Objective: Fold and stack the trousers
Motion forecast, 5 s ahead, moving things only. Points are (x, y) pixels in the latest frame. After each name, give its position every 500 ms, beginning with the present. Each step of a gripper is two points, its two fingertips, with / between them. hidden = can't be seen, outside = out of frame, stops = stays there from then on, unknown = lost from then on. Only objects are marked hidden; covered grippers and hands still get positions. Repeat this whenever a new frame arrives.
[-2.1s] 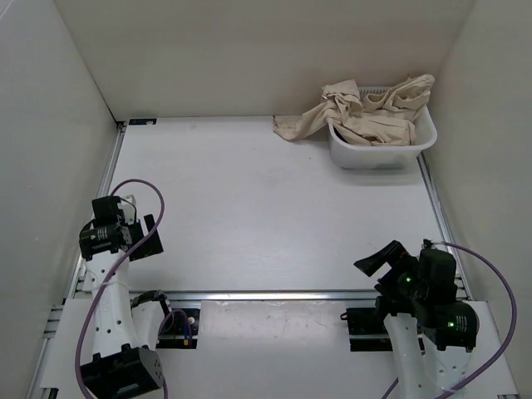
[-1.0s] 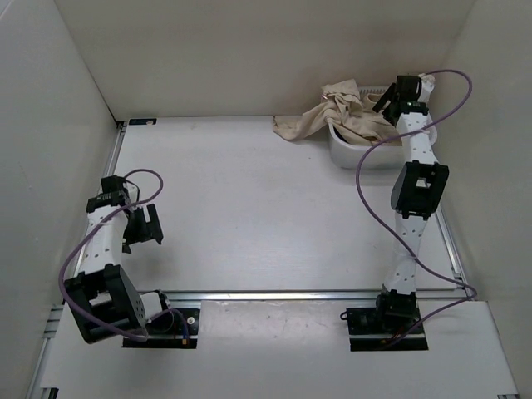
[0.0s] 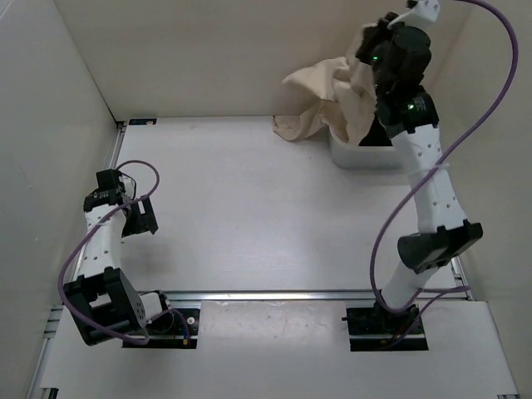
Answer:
beige trousers: (343, 98) (269, 141) (198, 211) (200, 211) (221, 205) (253, 209) (258, 212) (258, 212) (255, 211) (260, 211) (264, 210)
robot's left gripper: (125, 240)/(152, 232) (95, 210)/(124, 198) (99, 220)/(126, 207) (143, 243)/(168, 236) (181, 228)/(182, 228) (232, 227)/(235, 228) (219, 222)/(237, 228) (216, 240)/(230, 244) (203, 230)/(222, 235) (215, 247)/(236, 259) (231, 269)/(247, 285)
robot's right gripper: (367, 30)/(367, 30) (191, 69)/(191, 69) (246, 215)/(273, 204) (249, 223)/(273, 219) (250, 178)/(273, 186) (248, 155)/(248, 155) (284, 166)/(309, 170) (254, 278)/(279, 271) (250, 269)/(250, 269) (287, 266)/(287, 266) (287, 269)/(287, 269)

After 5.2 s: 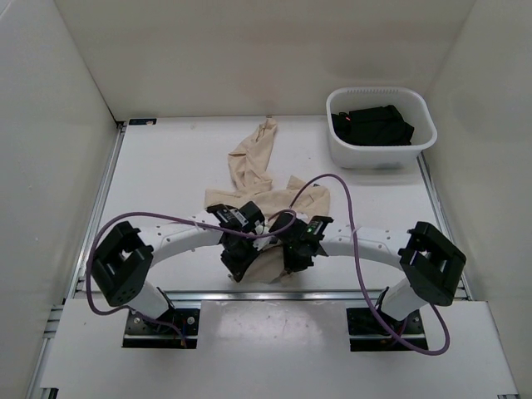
beige trousers: (266, 210) (277, 201) (278, 206) (264, 172) (266, 186) (274, 223) (274, 224) (274, 224) (273, 225) (267, 217) (261, 230)
robot's left gripper: (240, 280)/(240, 281) (154, 156)/(154, 156) (87, 158)/(87, 158) (90, 171)/(90, 171) (76, 160)/(76, 160) (130, 262)/(130, 262) (93, 250)/(116, 232) (215, 125)/(238, 129) (270, 153)/(287, 160) (253, 161)/(253, 161) (170, 203)/(170, 203)
robot's right gripper: (290, 270)/(290, 270) (370, 225)/(370, 225) (429, 179)/(429, 179) (394, 168)/(394, 168) (412, 174)/(412, 174) (395, 269)/(395, 269) (391, 219)/(415, 241) (351, 198)/(377, 207) (346, 203)/(370, 212) (364, 213)/(364, 213) (370, 229)/(370, 229)

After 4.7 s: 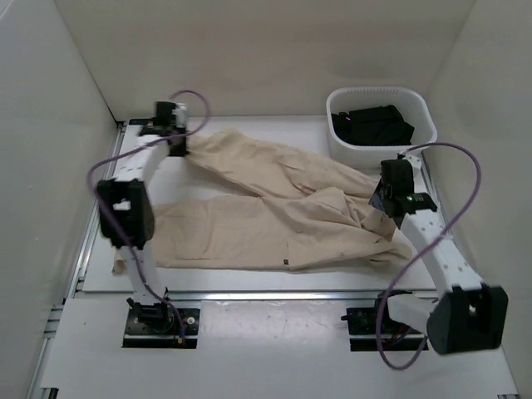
beige trousers: (264, 213) (259, 237) (259, 238) (259, 238) (258, 234) (258, 223) (258, 219) (257, 220) (255, 212) (254, 196) (254, 194)
robot's left gripper: (187, 155)/(187, 155) (158, 238)/(159, 238) (113, 181)/(140, 173) (136, 218)/(158, 208) (140, 205)/(141, 205) (118, 193)/(133, 186) (130, 184)/(151, 176) (148, 186)/(149, 186) (134, 162)/(134, 162) (119, 137)/(133, 134) (105, 172)/(131, 167)
robot's right gripper: (379, 201)/(379, 201) (371, 237)/(371, 237) (370, 211)/(393, 223) (366, 218)/(385, 233) (382, 231)/(382, 231) (397, 205)/(397, 205) (394, 207)/(394, 207) (393, 212)/(393, 212) (406, 203)/(406, 203) (394, 169)/(414, 184) (405, 191)/(417, 203)

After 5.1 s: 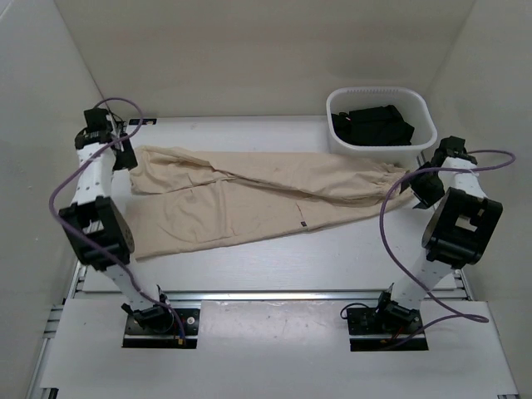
beige trousers: (254, 194) (254, 194) (245, 207) (243, 227) (244, 231) (244, 231) (244, 231) (244, 231) (246, 228) (257, 241) (257, 241)
robot's left gripper: (101, 176)/(128, 169) (126, 255)/(151, 245) (120, 255)/(120, 255) (98, 277)/(112, 267) (81, 200)/(106, 188) (127, 156)/(147, 148) (146, 156)/(160, 152) (150, 160)/(150, 160) (131, 154)/(131, 154) (120, 229)/(138, 220) (100, 212)/(121, 199)
robot's right gripper: (402, 193)/(414, 206) (397, 197)/(398, 198) (397, 227)/(397, 227) (393, 261)/(404, 285) (388, 239)/(397, 262) (358, 241)/(367, 262) (358, 247)/(365, 263) (359, 256)/(359, 256) (390, 220)/(390, 220) (400, 230)/(400, 230) (401, 236)/(401, 236)

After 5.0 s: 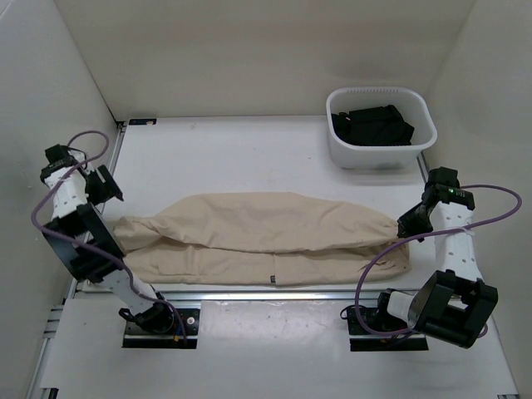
beige trousers: (257, 241) (257, 241) (254, 239) (256, 239) (258, 241) (258, 240) (257, 238) (263, 243) (266, 248) stops
robot's left gripper: (100, 212)/(121, 199) (131, 232)/(131, 232) (107, 176)/(107, 176) (126, 255)/(144, 243) (99, 228)/(119, 213) (116, 235)/(120, 232) (109, 185)/(111, 184) (121, 234)/(123, 233) (119, 250)/(121, 249) (106, 264)/(132, 247) (111, 258)/(135, 240)
robot's right gripper: (401, 236)/(401, 236) (402, 240)/(402, 240) (411, 209)/(411, 209) (404, 235)/(404, 235) (406, 239)/(406, 239) (407, 239)/(407, 239) (419, 210)/(419, 210) (418, 242)/(418, 242) (414, 267)/(414, 267) (387, 240)/(406, 254) (298, 233)/(319, 228)

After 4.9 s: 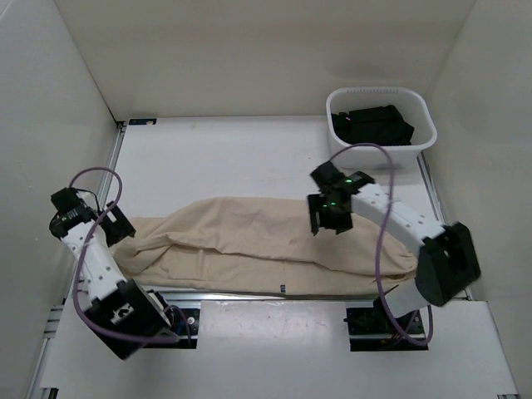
robot's left gripper: (106, 252)/(131, 235) (126, 256)/(127, 255) (117, 244)/(117, 244) (101, 221)/(101, 221) (129, 273)/(136, 268) (102, 229)/(123, 214) (126, 262)/(145, 248) (138, 258)/(138, 258) (114, 235)/(114, 235) (84, 229)/(108, 213) (131, 297)/(153, 278)
robot's right gripper: (313, 233)/(334, 232) (249, 253)/(262, 237) (259, 244)/(259, 244) (261, 233)/(261, 233) (280, 272)/(280, 272) (286, 277)/(286, 277) (286, 277)/(286, 277) (286, 277)/(286, 277) (281, 275)/(281, 275) (265, 248)/(285, 234) (383, 246)/(404, 268)

